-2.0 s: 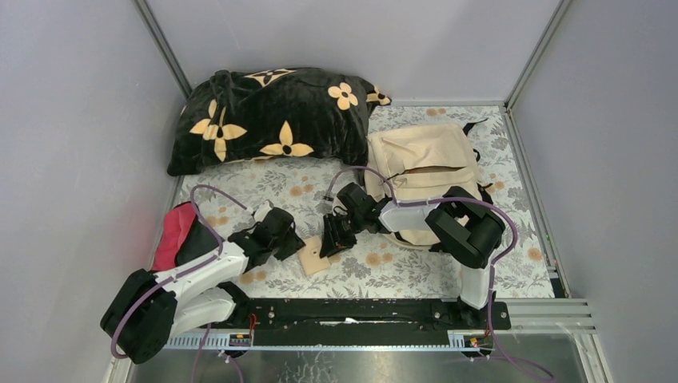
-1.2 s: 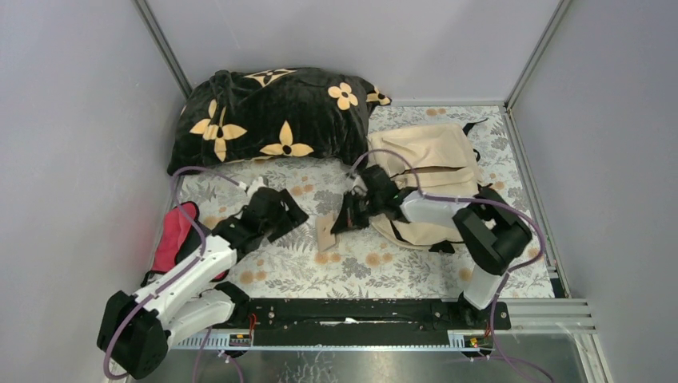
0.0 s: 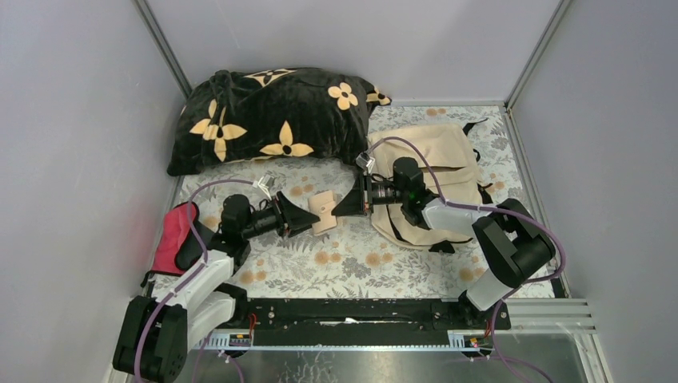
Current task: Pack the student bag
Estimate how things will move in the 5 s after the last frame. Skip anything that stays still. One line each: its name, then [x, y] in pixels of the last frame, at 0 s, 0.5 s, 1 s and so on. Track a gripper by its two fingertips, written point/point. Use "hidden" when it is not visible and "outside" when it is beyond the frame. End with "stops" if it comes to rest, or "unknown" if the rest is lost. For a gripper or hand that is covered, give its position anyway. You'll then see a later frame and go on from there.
small beige wallet: [323, 212] [324, 210] [325, 206] [333, 200] [349, 191] [366, 181] [426, 188] [430, 188] [428, 185] [423, 178] [427, 171]
robot's left gripper: [320, 222]/[322, 218] [320, 216]/[320, 216] [321, 214]/[321, 214] [321, 210]/[322, 210] [326, 211]/[329, 208] [319, 185]/[334, 184] [380, 168]/[402, 181] [400, 161]/[421, 177] [407, 164]/[409, 166] stops
robot's right gripper: [332, 213]/[332, 213] [334, 214]/[344, 218] [330, 207]/[341, 211] [332, 202]/[336, 205] [332, 203]/[334, 204] [366, 186]/[367, 186] [437, 193]/[438, 193] [436, 194]/[437, 194] [434, 188]/[434, 188] [425, 180]/[426, 181] [432, 172]/[432, 173]

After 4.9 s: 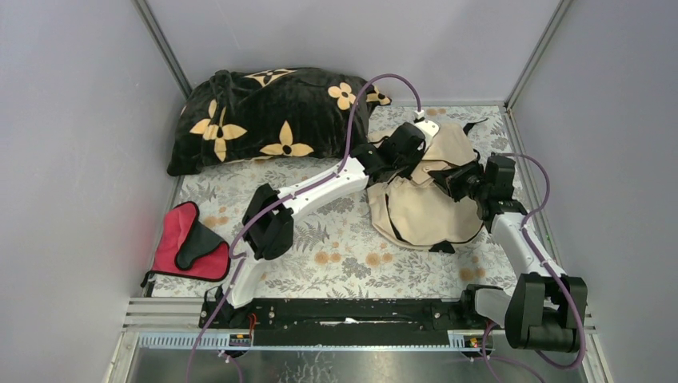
robot's left gripper: [411, 165]/[411, 165] [414, 169]/[414, 169] [412, 164]/[425, 174] [397, 157]/[410, 165] [365, 184]/[379, 185] [375, 190]/[387, 190] [382, 187]/[388, 186] [386, 185]/[392, 184] [388, 182]/[398, 180] [391, 183]/[400, 180] [397, 181]/[397, 181]
robot's right gripper: [431, 174]/[431, 175] [439, 164]/[439, 165] [420, 150]/[425, 167] [425, 166]/[440, 183] [445, 154]/[449, 157] [434, 165]/[436, 166] [432, 148]/[438, 151] [428, 153]/[435, 157] stops

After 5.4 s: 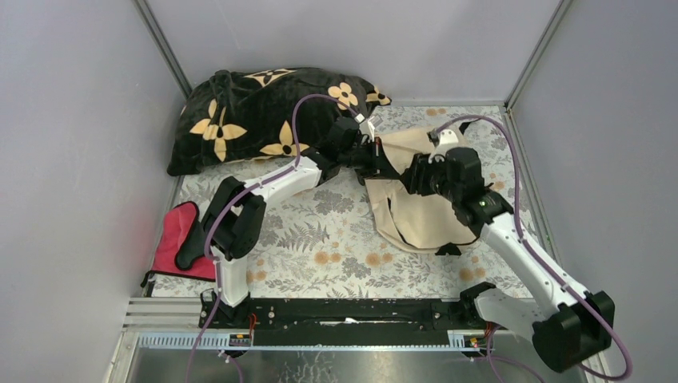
robot's left gripper: [400, 176]/[400, 176] [399, 171]/[399, 171] [402, 159]/[410, 158] [348, 144]/[357, 139] [351, 174]/[360, 168] [365, 186]/[374, 180] [378, 195]/[390, 189] [393, 195]/[404, 192] [396, 192]/[396, 192] [385, 191]/[385, 191] [377, 190]/[377, 190]
robot's right gripper: [401, 176]/[414, 174] [401, 178]/[413, 172] [401, 174]/[415, 167] [392, 169]/[405, 163] [386, 176]/[396, 170] [394, 172]/[394, 172] [396, 169]/[396, 169] [394, 171]/[394, 171] [400, 170]/[400, 170] [424, 169]/[424, 169] [448, 164]/[448, 164]

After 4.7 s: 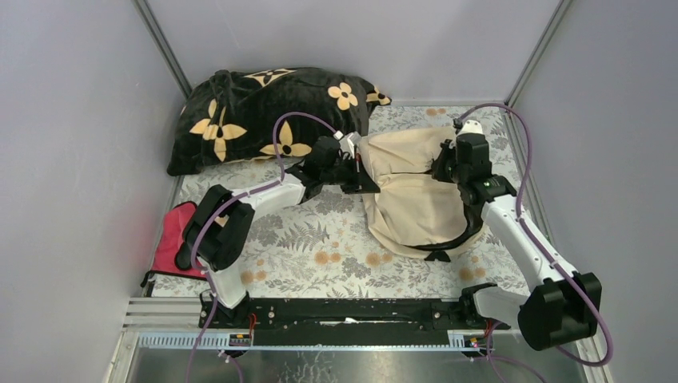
cream canvas backpack: [421, 193] [414, 195] [411, 196] [412, 196] [412, 186] [410, 177] [399, 175] stops
robot's left gripper: [380, 189]/[380, 189] [372, 190]/[372, 190] [368, 190]/[368, 190] [372, 189]/[372, 189] [375, 155]/[375, 155] [368, 138]/[383, 136] [374, 147]/[389, 149] [404, 206]/[420, 210] [400, 216]/[413, 217] [411, 208]/[422, 207] [405, 207]/[418, 207]
robot's right gripper: [435, 164]/[435, 164] [462, 170]/[462, 170] [460, 174]/[460, 174] [470, 161]/[488, 170] [466, 199]/[480, 207] [420, 223]/[424, 226] [390, 204]/[409, 211] [439, 184]/[460, 198] stops

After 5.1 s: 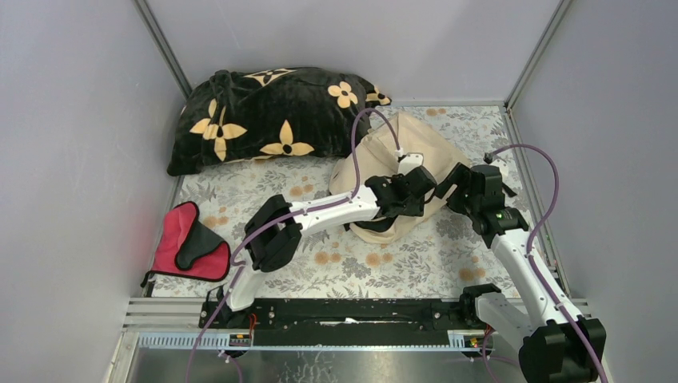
robot's left gripper: [405, 207]/[418, 208] [406, 202]/[417, 205] [402, 202]/[413, 206] [398, 198]/[410, 202] [400, 194]/[406, 196] [394, 201]/[394, 201] [406, 215]/[406, 215] [397, 219]/[397, 219] [345, 205]/[345, 205] [375, 203]/[395, 209] [400, 227]/[421, 236]
robot's right gripper: [438, 187]/[460, 201] [441, 186]/[463, 201] [440, 186]/[463, 201] [439, 186]/[462, 201] [439, 187]/[461, 201] [437, 188]/[458, 202] [414, 202]/[429, 216] [419, 207]/[419, 207] [448, 207]/[448, 207] [445, 192]/[462, 205] [446, 191]/[463, 206]

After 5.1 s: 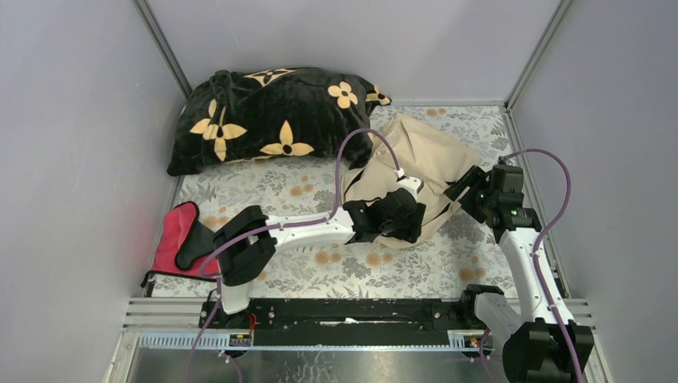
robot's left gripper: [402, 226]/[420, 234] [415, 225]/[415, 225] [416, 223]/[416, 223] [399, 218]/[399, 218] [387, 216]/[399, 220] [380, 230]/[393, 239] [352, 223]/[370, 223] [365, 227]/[380, 221] [375, 219]/[375, 219] [375, 198]/[375, 198] [367, 193]/[367, 193]
robot's right gripper: [446, 191]/[464, 205] [442, 192]/[460, 208] [435, 217]/[435, 217] [436, 219]/[436, 219] [439, 217]/[443, 221] [424, 196]/[439, 200] [391, 225]/[409, 216] [392, 227]/[404, 216] [403, 220]/[403, 220] [422, 207]/[422, 207] [436, 204]/[436, 204]

